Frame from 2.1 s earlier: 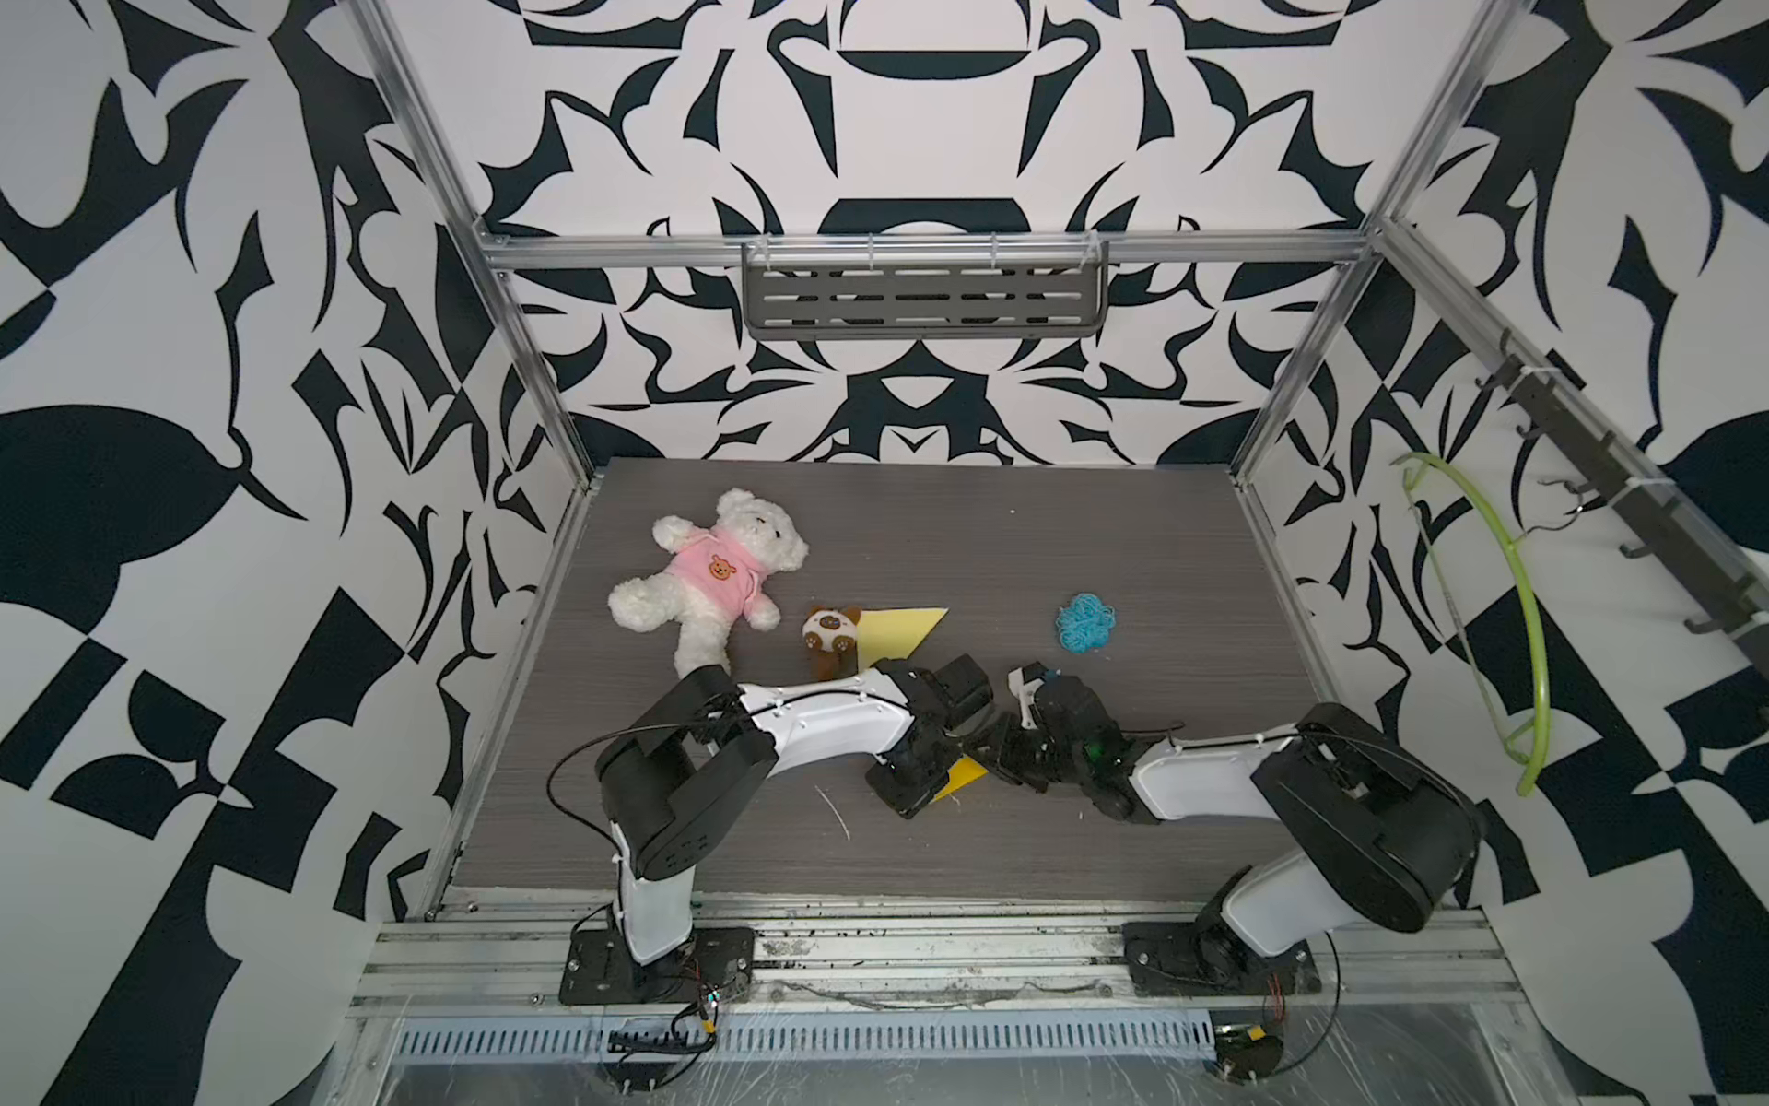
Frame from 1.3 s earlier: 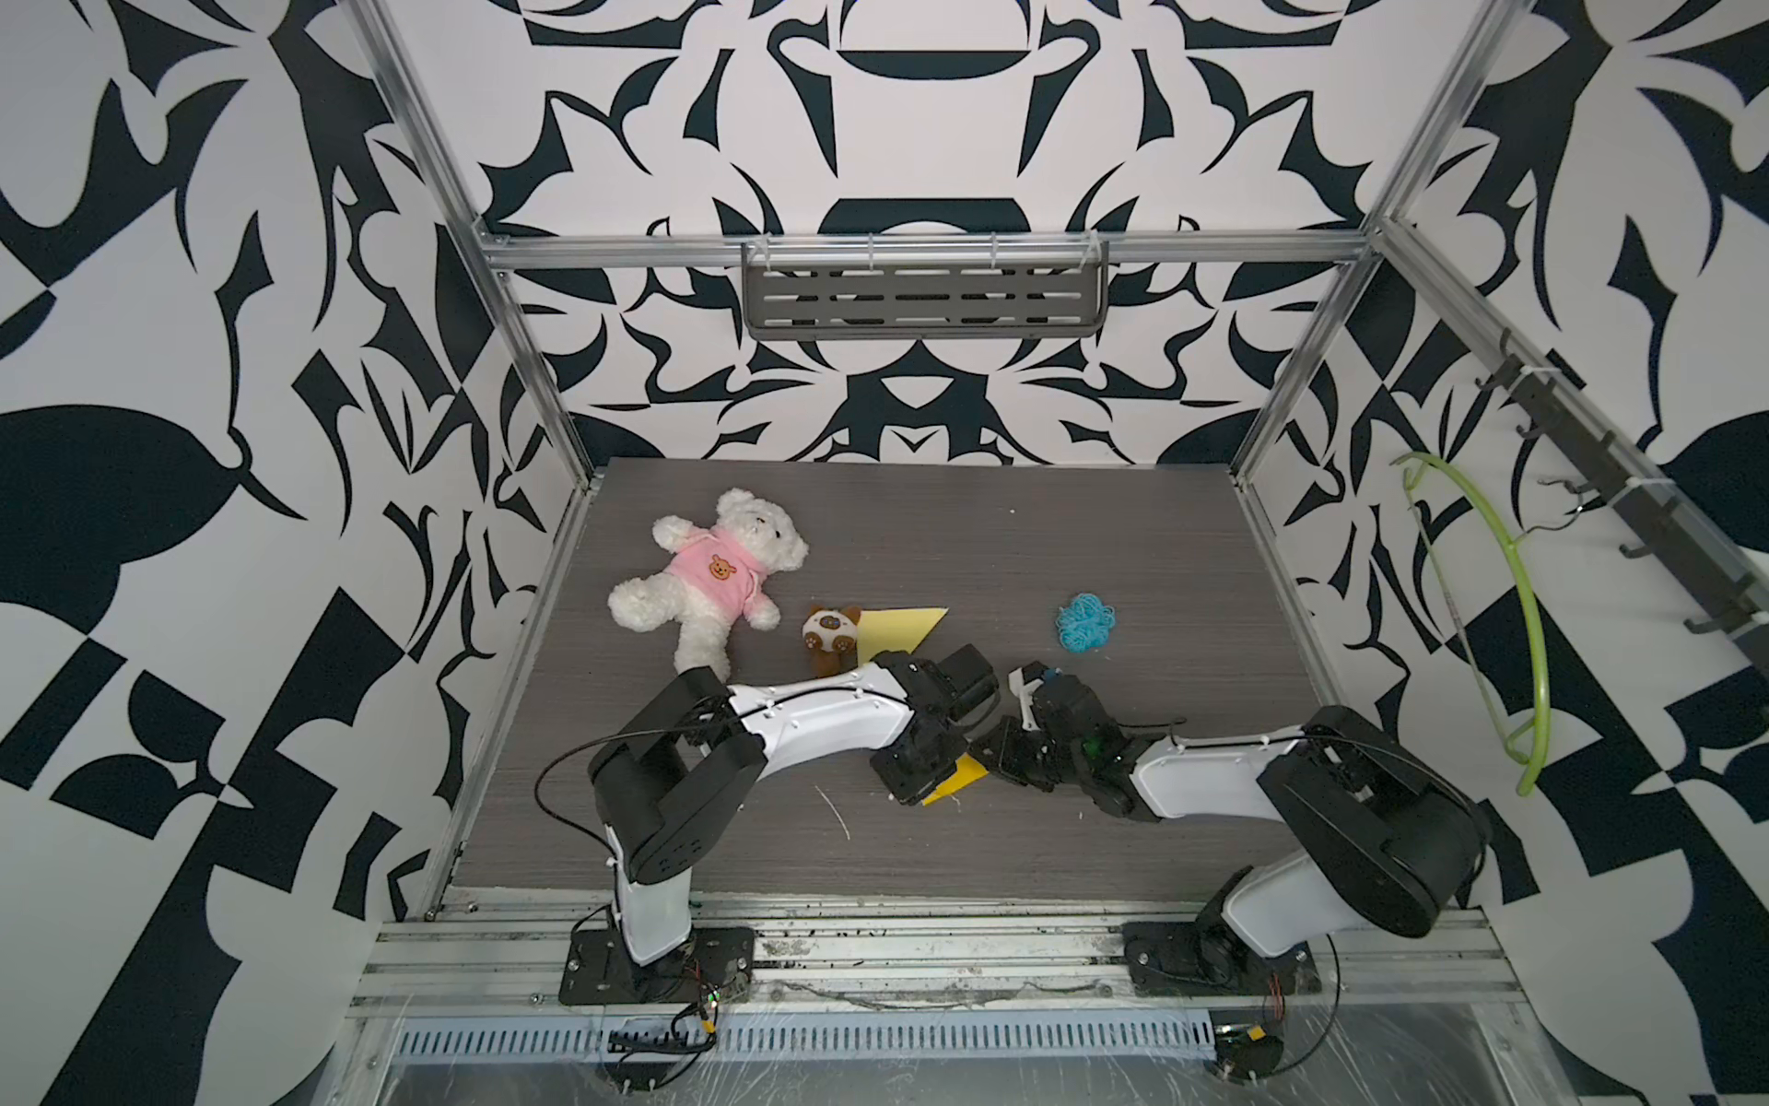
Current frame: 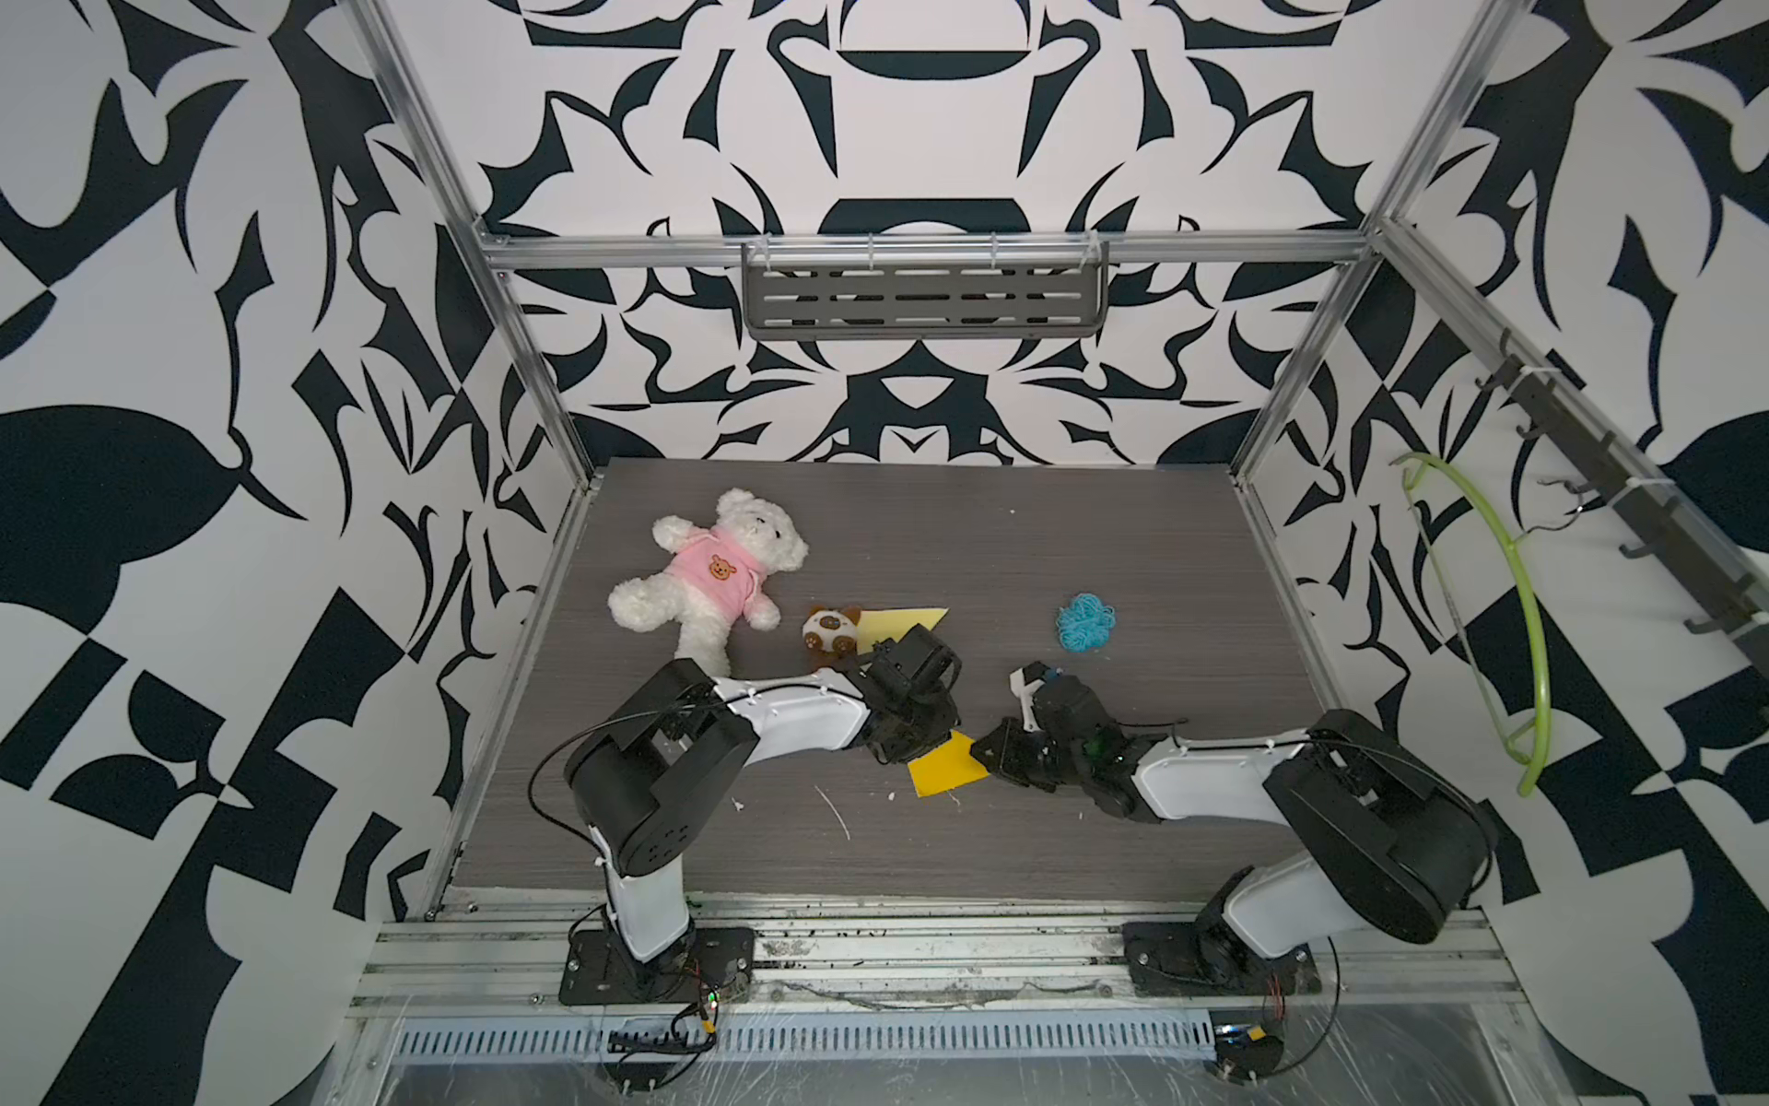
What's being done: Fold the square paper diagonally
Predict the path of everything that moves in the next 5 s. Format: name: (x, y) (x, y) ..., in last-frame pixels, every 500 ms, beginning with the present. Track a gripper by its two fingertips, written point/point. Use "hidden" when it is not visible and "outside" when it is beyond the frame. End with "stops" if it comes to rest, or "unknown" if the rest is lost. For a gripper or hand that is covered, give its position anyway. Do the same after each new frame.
robot's left gripper: (949, 736)/(952, 734) (938, 720)/(938, 720) (925, 724)/(925, 724) (904, 708)/(904, 708) (883, 722)/(883, 722) (946, 706)/(946, 706) (931, 731)/(931, 731) (913, 727)/(913, 727) (892, 738)/(892, 738) (916, 722)/(916, 722) (915, 742)/(915, 742)

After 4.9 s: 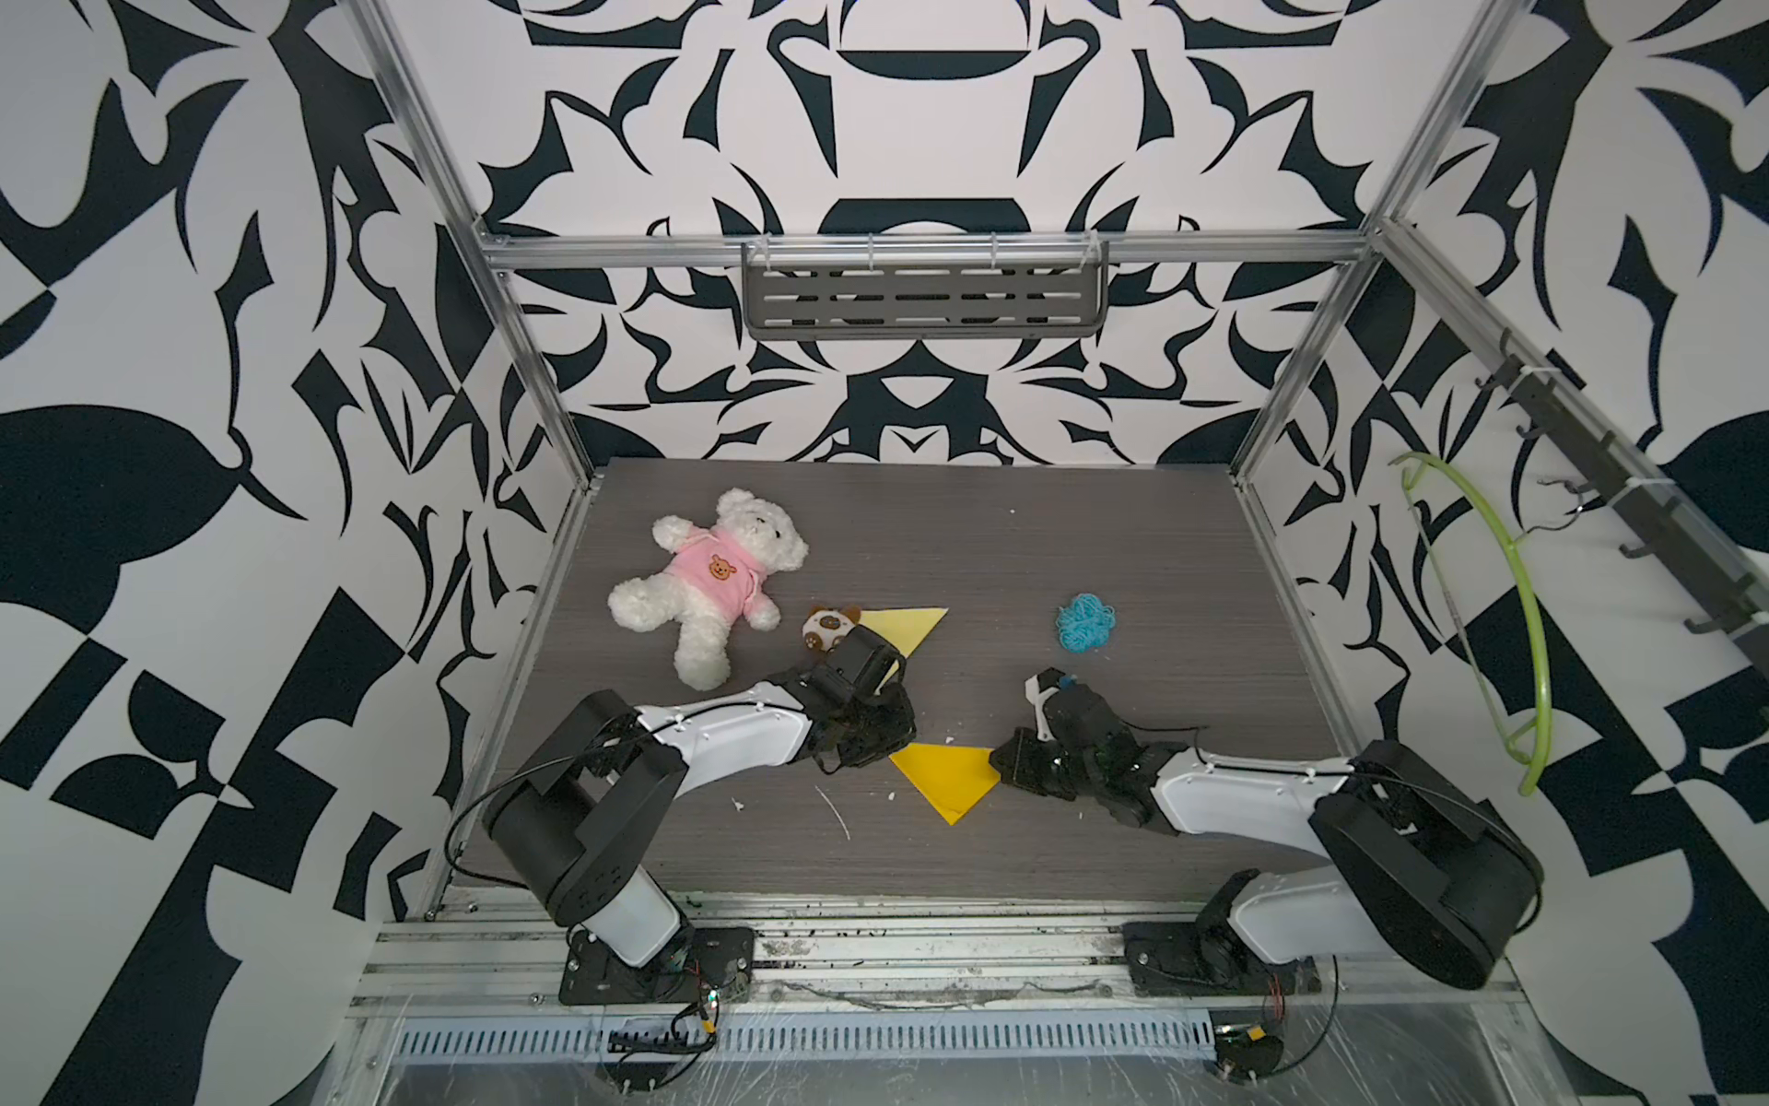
robot's left gripper: (917, 738)/(917, 738) (907, 751)/(907, 751) (896, 742)/(896, 742) (877, 748)/(877, 748) (863, 736)/(863, 736) (922, 745)/(922, 745) stops
robot's right gripper: (994, 759)/(995, 759) (994, 759)/(995, 759) (994, 758)/(995, 759) (993, 758)/(994, 758) (993, 757)/(994, 758) (994, 758)/(994, 758) (1004, 765)/(1010, 767) (973, 751)/(978, 752) (949, 751)/(952, 751) (959, 746)/(960, 747) (993, 741)/(993, 741)

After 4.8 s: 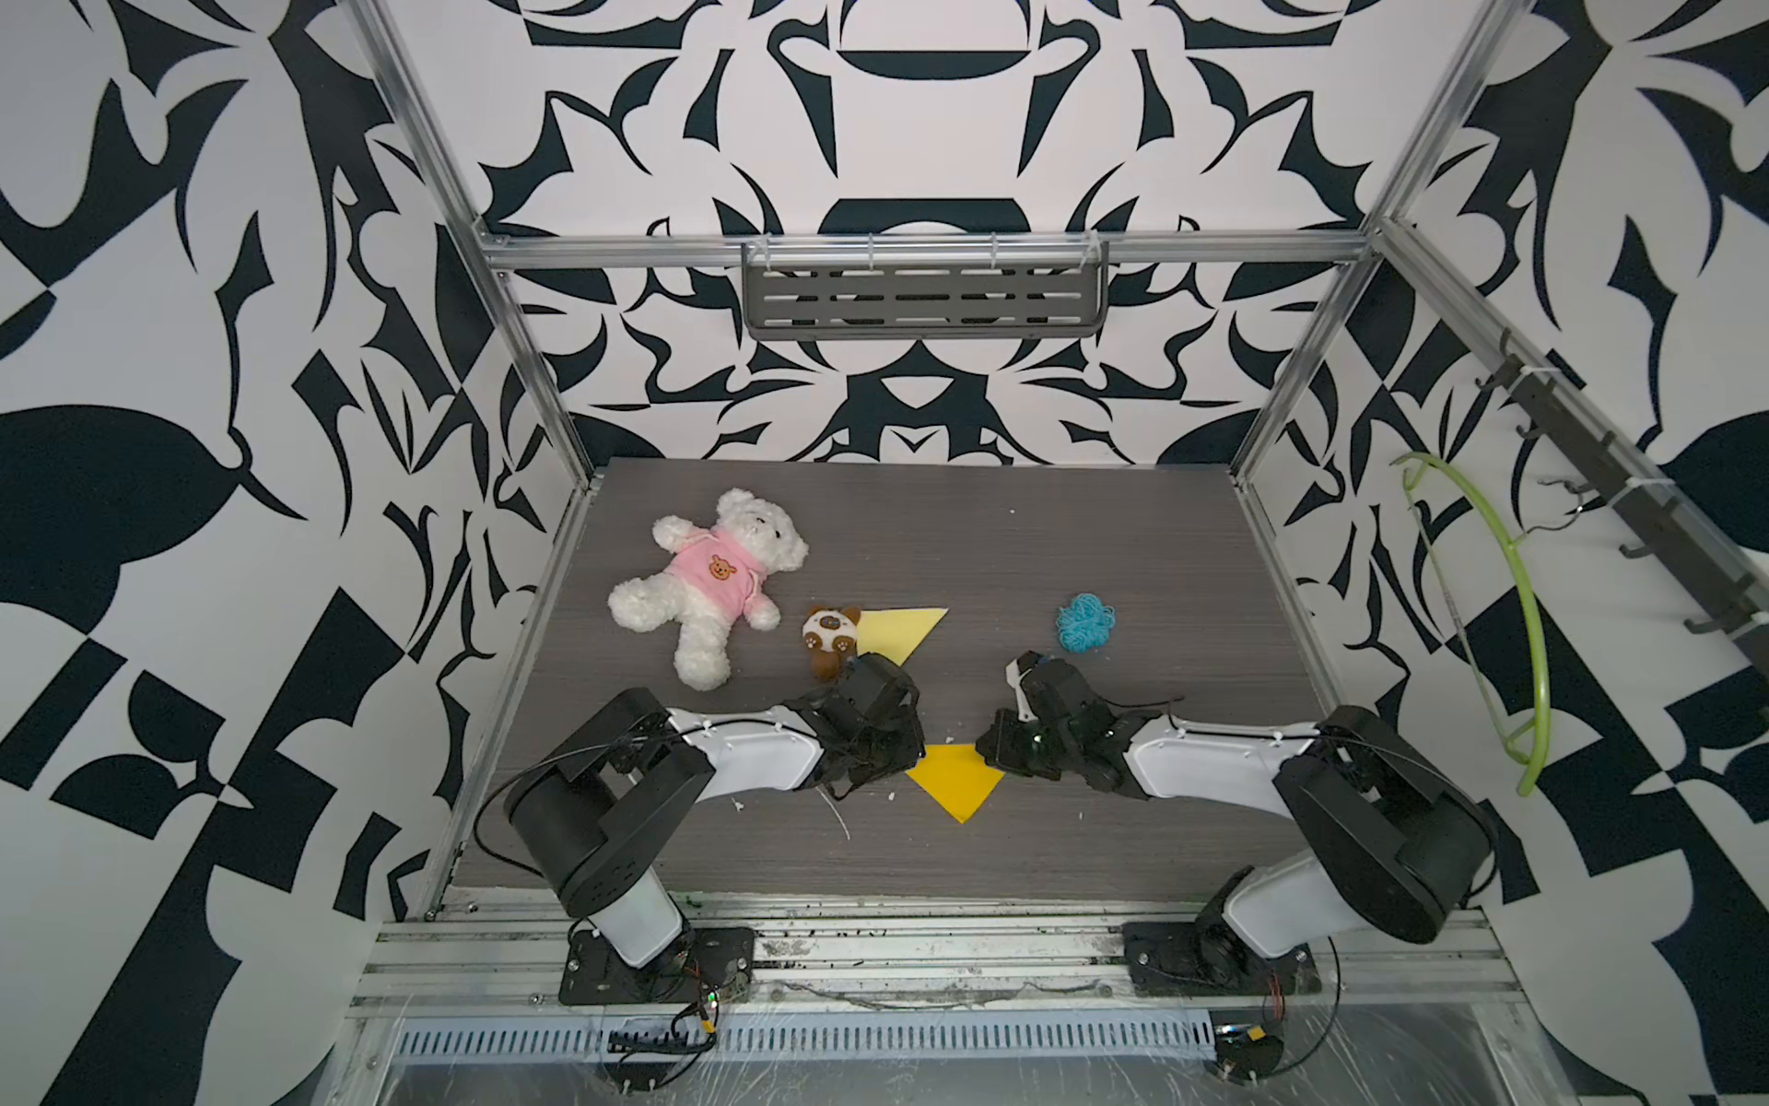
robot's left gripper: (925, 754)/(925, 754) (926, 755)/(926, 755) (927, 756)/(927, 756) (927, 756)/(927, 756) (923, 752)/(923, 752) (934, 706)/(937, 705) (931, 768)/(931, 768) (937, 785)/(937, 785) (955, 742)/(955, 742) (977, 731)/(977, 731) (978, 722)/(978, 722)
robot's right gripper: (981, 745)/(982, 745) (1007, 736)/(1008, 736) (1024, 741)/(1025, 741) (1039, 737)/(1039, 737) (1054, 749)/(1059, 750) (1022, 740)/(1028, 740) (986, 764)/(988, 764) (991, 770)/(992, 770) (1004, 782)/(1004, 782) (1007, 757)/(1009, 757) (1022, 762)/(1023, 762)

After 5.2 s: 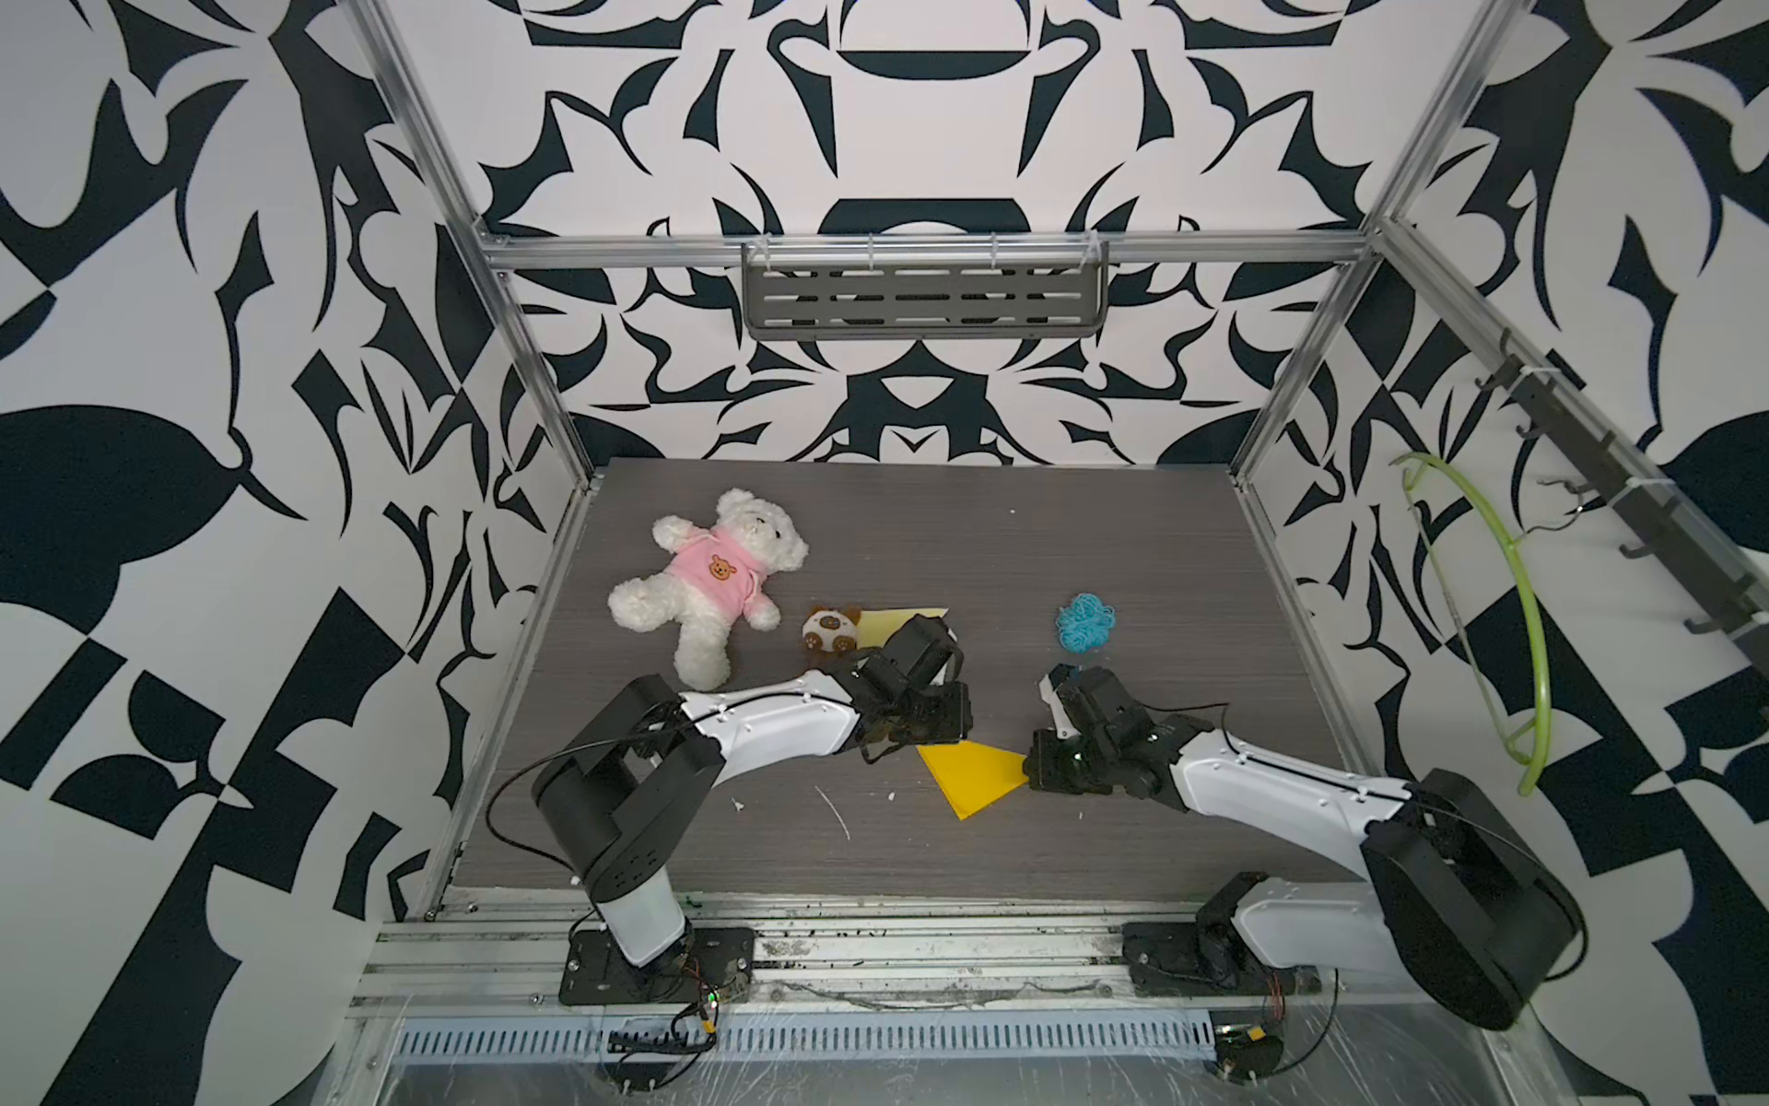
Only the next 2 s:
robot's left gripper: (972, 726)/(976, 726) (919, 707)/(955, 705) (699, 610)/(776, 588) (631, 651)/(701, 631) (657, 639)/(723, 628)
robot's right gripper: (1025, 767)/(1026, 767) (1032, 756)/(1040, 756) (1120, 626)/(1201, 632) (1152, 632)/(1226, 641) (1125, 621)/(1195, 623)

